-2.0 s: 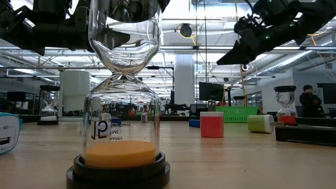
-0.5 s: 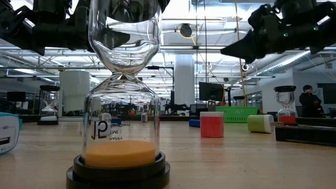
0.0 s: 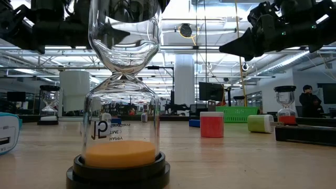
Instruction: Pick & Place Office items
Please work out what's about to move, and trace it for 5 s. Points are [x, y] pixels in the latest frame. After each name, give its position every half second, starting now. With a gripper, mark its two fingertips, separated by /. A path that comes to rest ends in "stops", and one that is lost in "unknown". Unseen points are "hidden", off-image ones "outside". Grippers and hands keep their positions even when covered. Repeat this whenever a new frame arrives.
purple USB charger: [106, 121] [106, 121] [106, 121] [106, 121] [106, 121] [106, 121] [106, 121] [106, 121] [105, 121] [116, 109] [144, 81]
robot's left gripper: [131, 35]/[131, 35] [125, 41]/[125, 41] [108, 50]/[108, 49] [109, 73]/[105, 70] [112, 88]/[103, 89] [110, 106]/[96, 109] [103, 121]/[88, 126] [91, 124]/[84, 126] [89, 124]/[80, 126] [110, 113]/[106, 116] [157, 77]/[152, 72]
robot's right gripper: [219, 47]/[219, 47] [219, 47]/[219, 47] [219, 45]/[219, 45] [219, 46]/[219, 46] [219, 47]/[219, 47] [220, 47]/[220, 47] [220, 47]/[220, 47] [219, 47]/[219, 47] [219, 47]/[219, 47] [220, 50]/[220, 50] [208, 59]/[207, 60]

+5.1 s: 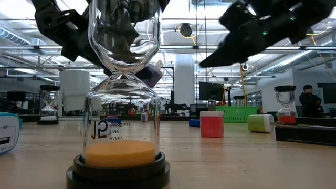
robot's left gripper: [155, 80]/[150, 74] [148, 81]/[140, 75] [148, 82]/[140, 76] [149, 80]/[141, 74] [155, 75]/[139, 60] [149, 70]/[141, 64] [143, 70]/[139, 67] [143, 71]/[139, 67] [143, 71]/[139, 67] [148, 68]/[147, 65] [152, 55]/[152, 54]
robot's right gripper: [200, 65]/[199, 65] [171, 69]/[164, 60] [147, 80]/[140, 66] [145, 79]/[140, 71] [151, 80]/[145, 73] [249, 58]/[238, 59] outside outside outside outside [210, 42]/[210, 42]

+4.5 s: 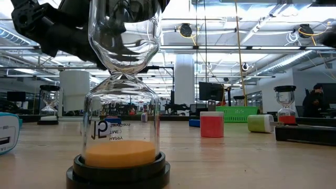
white USB charger: [89, 128] [89, 128] [89, 128] [89, 128] [89, 128] [87, 126] [75, 115] [62, 104] [52, 95] hidden hidden
robot's left gripper: [148, 68]/[147, 65] [152, 55]/[152, 54] [151, 60]/[151, 59] [135, 64]/[134, 64] [112, 79]/[99, 78] [112, 90]/[87, 89] [108, 124]/[75, 132] [95, 130]/[78, 134] [13, 81]/outside outside outside
robot's right gripper: outside [210, 42]/[210, 42] [192, 50]/[193, 50] stops

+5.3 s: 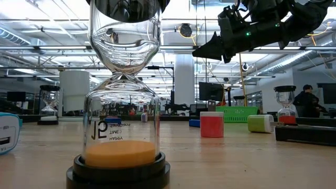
robot's left gripper: outside outside outside [105, 21]/[105, 21] [154, 8]/[154, 7] [162, 23]/[162, 22] [149, 18]/[149, 18] [109, 24]/[109, 24] [107, 25]/[106, 24] stops
robot's right gripper: [193, 53]/[193, 53] [193, 53]/[193, 53] [193, 53]/[193, 53] [193, 53]/[193, 53] [193, 53]/[193, 53] [193, 53]/[193, 53] [193, 53]/[193, 53] [193, 53]/[193, 53] [193, 53]/[193, 53] [190, 35]/[190, 35] [217, 69]/[217, 69]

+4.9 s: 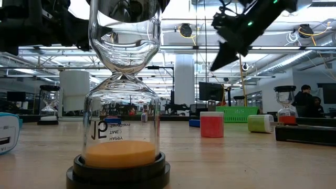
green USB charger: [261, 124] [261, 124] [261, 124] [261, 124] [261, 124] [263, 124] [265, 124] [301, 67] hidden hidden hidden
robot's right gripper: [211, 69]/[211, 69] [255, 75]/[255, 76] [259, 87]/[262, 90] [256, 104]/[261, 104] [266, 129]/[268, 126] [269, 129]/[269, 126] [273, 130]/[273, 128] [316, 67]/[312, 75] outside outside outside

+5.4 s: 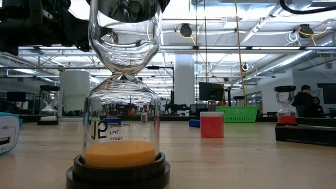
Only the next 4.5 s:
robot's left gripper: [108, 27]/[106, 26] [108, 27]/[106, 26] [108, 27]/[106, 26] [108, 27]/[106, 26] [108, 27]/[106, 26] [108, 24]/[106, 23] [117, 30]/[117, 28] [103, 44]/[103, 44] [74, 69]/[69, 66] [11, 84]/[5, 79]
robot's right gripper: outside outside [283, 51]/[283, 52] [209, 26]/[209, 26] [196, 24]/[196, 24] [196, 30]/[196, 30] [227, 23]/[227, 23] [239, 17]/[239, 17] stops

